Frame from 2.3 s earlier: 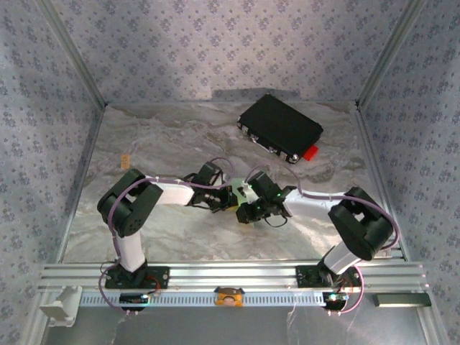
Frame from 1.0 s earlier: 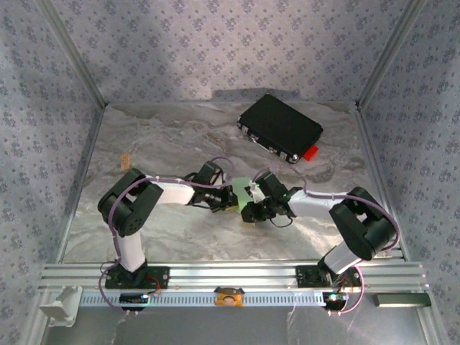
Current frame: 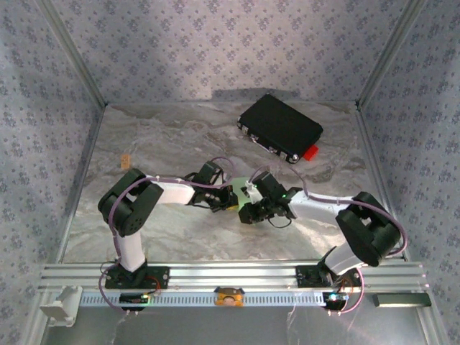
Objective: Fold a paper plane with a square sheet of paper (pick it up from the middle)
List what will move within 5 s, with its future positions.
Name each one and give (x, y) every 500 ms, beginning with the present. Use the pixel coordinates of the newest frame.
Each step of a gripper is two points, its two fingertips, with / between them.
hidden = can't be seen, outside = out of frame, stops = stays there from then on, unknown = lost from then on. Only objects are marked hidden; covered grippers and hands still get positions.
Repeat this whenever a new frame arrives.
robot's left gripper: (238, 205)/(238, 205) (238, 204)/(238, 204) (238, 204)/(238, 204) (238, 204)/(238, 204) (238, 204)/(238, 204) (238, 204)/(238, 204) (238, 204)/(238, 204) (241, 198)/(241, 198) (243, 208)/(243, 208) (237, 203)/(237, 203) (228, 197)/(228, 197)
robot's right gripper: (240, 219)/(241, 218) (244, 220)/(245, 219) (244, 220)/(246, 219) (244, 218)/(247, 218) (247, 221)/(249, 220) (251, 222)/(254, 222) (246, 215)/(247, 215) stops

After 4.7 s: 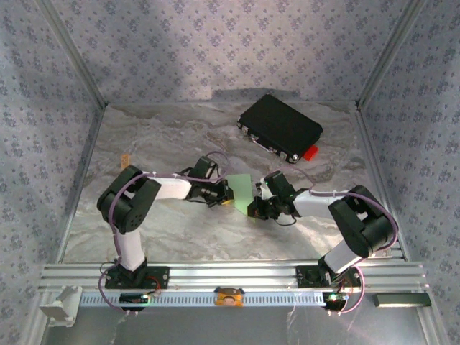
robot's left gripper: (233, 199)/(233, 199) (223, 193)/(225, 192) (234, 199)/(235, 198) stops
robot's right gripper: (248, 214)/(248, 215) (248, 214)/(248, 214) (248, 214)/(248, 214) (245, 213)/(245, 213) (238, 210)/(238, 210) (235, 205)/(236, 206) (247, 212)/(248, 213) (253, 216)/(255, 217) (254, 216)/(256, 216) (266, 188)/(269, 190) (277, 188)/(281, 191)

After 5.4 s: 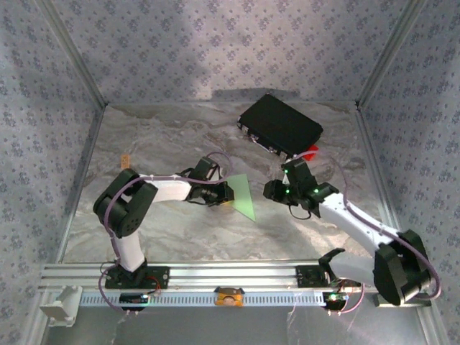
robot's left gripper: (232, 200)/(234, 199) (220, 190)/(227, 187) (215, 191)/(222, 186) (215, 190)/(223, 185) (216, 192)/(223, 187) (218, 192)/(226, 186) (220, 192)/(227, 186) (224, 188)/(229, 184) stops
robot's right gripper: (266, 191)/(274, 194) (251, 199)/(260, 201) (248, 199)/(255, 200) (248, 200)/(253, 200) (249, 199)/(252, 199) (251, 198)/(251, 198) (252, 196)/(252, 196) (253, 196)/(253, 196) (252, 194)/(258, 195) (248, 200)/(256, 196) (248, 203)/(256, 196)

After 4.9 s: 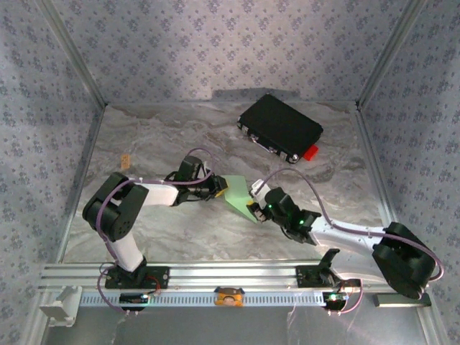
robot's right gripper: (249, 202)/(257, 196) (244, 214)/(249, 205) (242, 211)/(246, 203) (242, 210)/(248, 201) (241, 212)/(247, 201) (242, 209)/(246, 202) (242, 207)/(245, 204) (243, 206)/(244, 205) (243, 206)/(243, 205) (241, 204)/(243, 203) (243, 206)/(246, 203)

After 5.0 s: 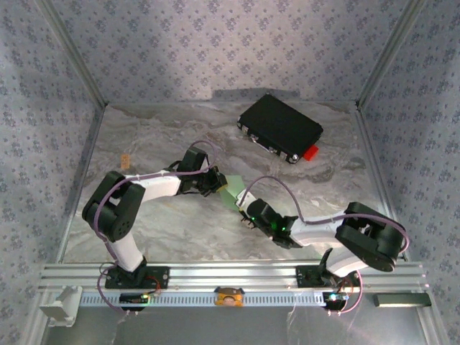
robot's left gripper: (227, 185)/(227, 184) (226, 185)/(227, 185) (226, 185)/(227, 185) (226, 186)/(228, 184) (217, 184)/(227, 177) (219, 184)/(224, 179) (226, 190)/(228, 188) (227, 193)/(228, 193) stops

